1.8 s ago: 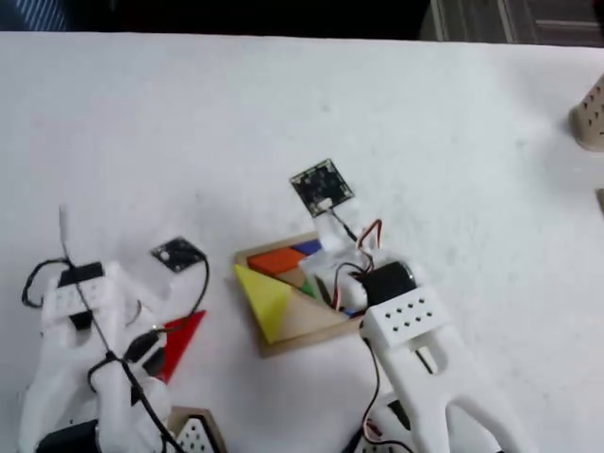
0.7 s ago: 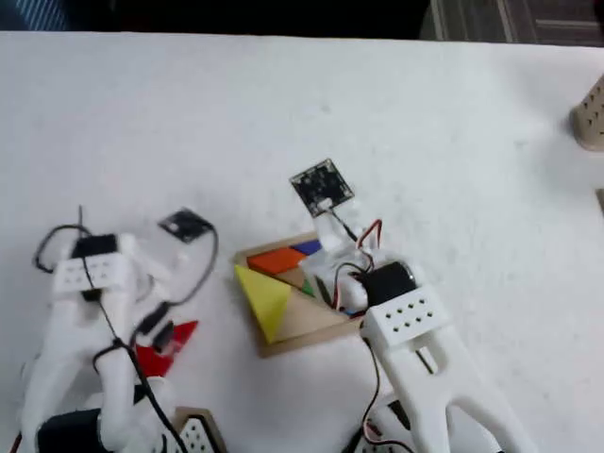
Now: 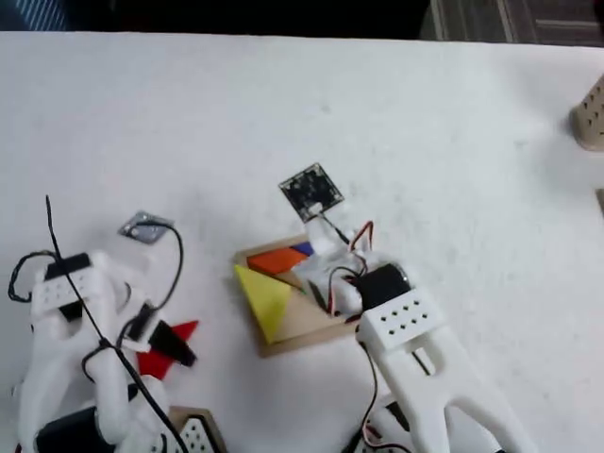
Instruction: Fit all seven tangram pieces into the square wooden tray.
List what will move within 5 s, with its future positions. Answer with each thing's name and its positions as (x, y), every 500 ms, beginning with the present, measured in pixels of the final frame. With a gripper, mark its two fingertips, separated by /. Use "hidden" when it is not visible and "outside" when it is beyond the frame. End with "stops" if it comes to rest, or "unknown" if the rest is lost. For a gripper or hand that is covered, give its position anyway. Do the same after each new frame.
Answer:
red triangle tangram piece: (162, 347) (162, 347) (154, 345) (149, 344) (145, 343) (141, 342) (136, 343) (132, 344) stops
left gripper: (130, 349)/(192, 363) (135, 354)/(192, 364) (133, 353)/(174, 359) (127, 350)/(172, 351) (120, 347)/(171, 344) (115, 342)/(165, 336) (112, 334)/(154, 326) (109, 326)/(142, 316) outside outside outside
right gripper: (319, 297)/(329, 290) (319, 298)/(329, 291) (319, 298)/(329, 291) (319, 298)/(329, 291) (319, 298)/(329, 291) (319, 298)/(329, 291) (319, 298)/(329, 291) (319, 298)/(329, 291) (306, 310)/(316, 301) (281, 332)/(290, 322) (206, 387)/(213, 368)

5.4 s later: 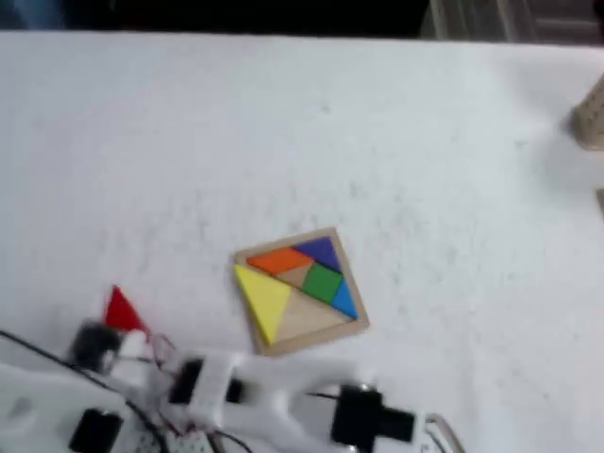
red triangle tangram piece: (124, 329) (125, 308) (126, 304) hidden (129, 295) (126, 290) (127, 284) stops
right gripper: (154, 393)/(160, 360) (154, 338)/(172, 310) (150, 334)/(169, 305) (136, 328)/(148, 285) (136, 326)/(150, 279) (143, 317)/(160, 275) (167, 283)/(189, 248) (149, 297)/(173, 249) (127, 306)/(158, 251) (117, 304)/(152, 247) (114, 307)/(146, 250)

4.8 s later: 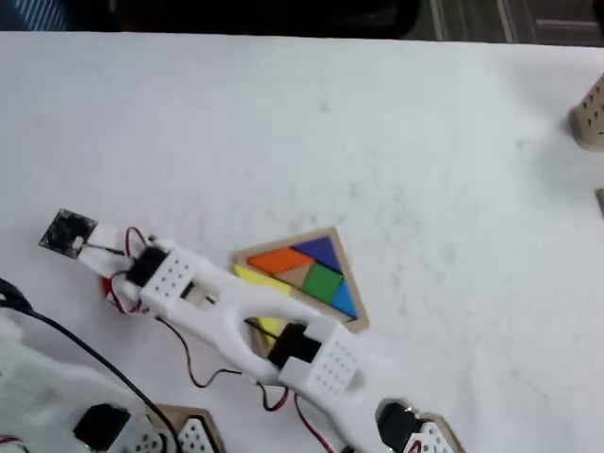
red triangle tangram piece: (125, 280) hidden hidden hidden hidden hidden (161, 293) (161, 293) (162, 289) (164, 287) (166, 286)
right gripper: (116, 304)/(151, 246) (110, 312)/(140, 257) (111, 311)/(139, 264) (106, 304)/(136, 259) (114, 300)/(142, 262) (125, 284)/(158, 247) (141, 270)/(179, 233) (138, 276)/(177, 239) (126, 296)/(168, 262) (129, 297)/(170, 263) (131, 298)/(172, 265)

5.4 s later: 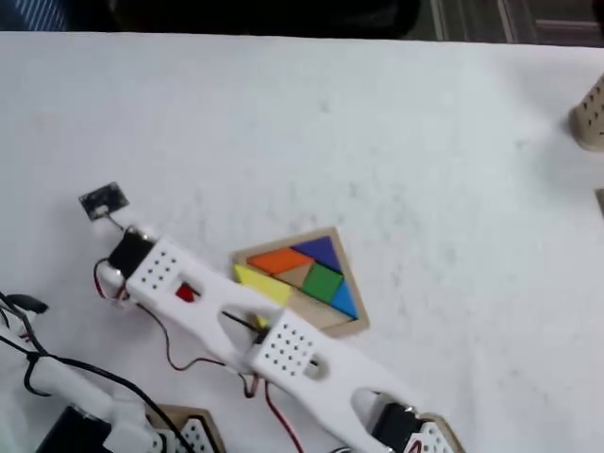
red triangle tangram piece: (167, 284) (166, 273) hidden hidden hidden (269, 259) (317, 273) (394, 271) stops
left gripper: (28, 336)/(48, 308) (36, 335)/(57, 308) (36, 335)/(57, 308) (69, 329)/(96, 307) (108, 315)/(142, 302) (118, 312)/(152, 300) stops
right gripper: (133, 298)/(174, 266) (141, 290)/(168, 265) (141, 278)/(167, 256) (152, 257)/(177, 236) (161, 250)/(188, 230) (224, 256)/(253, 239) (279, 278)/(311, 264) (287, 294)/(321, 277) (336, 262)/(379, 252) (358, 252)/(408, 254) (359, 259)/(412, 262)

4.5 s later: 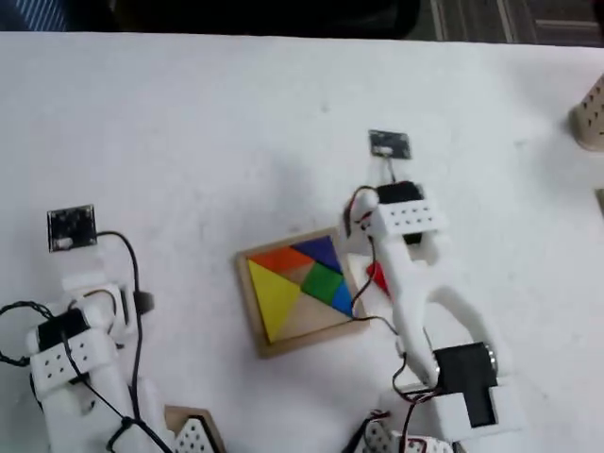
red triangle tangram piece: (394, 271) (394, 271) (394, 271) (390, 277) (376, 261) (341, 275) (321, 283) (325, 285) (325, 285) (326, 287) (339, 297)
right gripper: (358, 252)/(408, 254) (359, 259)/(412, 262) (361, 263)/(413, 265) (365, 264)/(406, 265) (348, 250)/(389, 247) (312, 275)/(352, 262) (287, 293)/(336, 270) (314, 286)/(359, 266) (332, 246)/(376, 233) (329, 265)/(363, 243) (343, 282)/(368, 257)

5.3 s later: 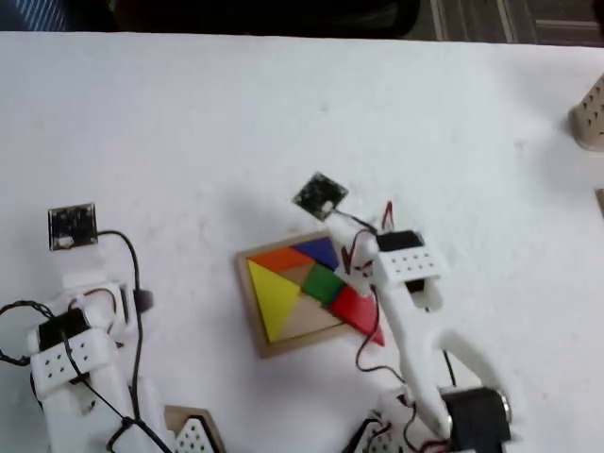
red triangle tangram piece: (356, 309) (370, 304) (373, 304) (371, 304) (371, 297) (368, 295) (364, 291) (362, 289) (362, 289) (357, 301) (351, 317)
right gripper: (363, 292)/(383, 270) (397, 297)/(412, 282) (409, 319)/(420, 308) (386, 333)/(397, 324) (383, 316)/(395, 307) (392, 302)/(403, 293) (379, 304)/(390, 295) (391, 277)/(403, 268) (397, 253)/(408, 244) (391, 265)/(402, 256) (383, 287)/(394, 279)

